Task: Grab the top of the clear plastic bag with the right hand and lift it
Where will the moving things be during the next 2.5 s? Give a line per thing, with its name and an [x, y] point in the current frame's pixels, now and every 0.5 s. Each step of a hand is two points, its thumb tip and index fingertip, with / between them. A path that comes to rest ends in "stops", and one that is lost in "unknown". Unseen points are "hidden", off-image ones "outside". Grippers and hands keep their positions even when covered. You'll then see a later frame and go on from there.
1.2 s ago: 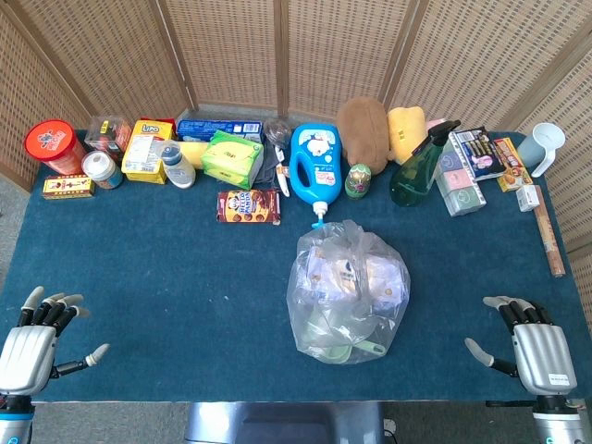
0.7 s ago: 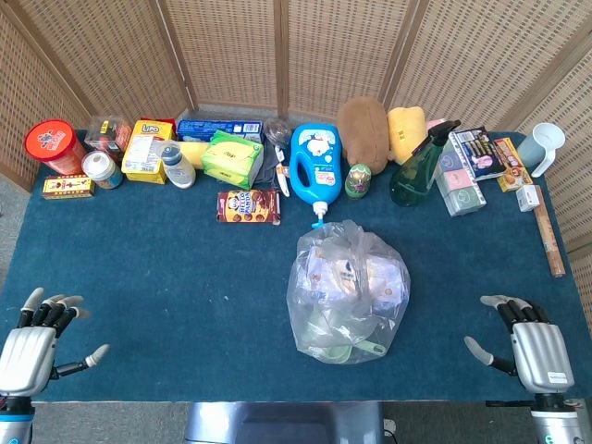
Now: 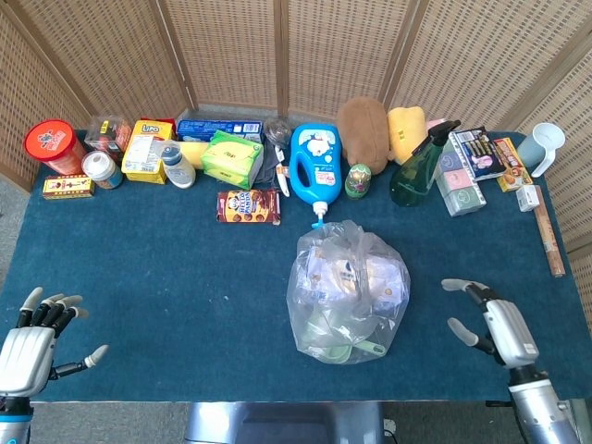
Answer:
left hand: [106, 347]/[87, 315] [106, 344]/[88, 314] [102, 344]/[85, 315] [98, 343]/[82, 316] stops
right hand: [450, 321]/[443, 284] [409, 308]/[399, 276] [374, 301]/[358, 276] [346, 292]/[321, 279] [346, 271]/[309, 268] [368, 251]/[321, 246]

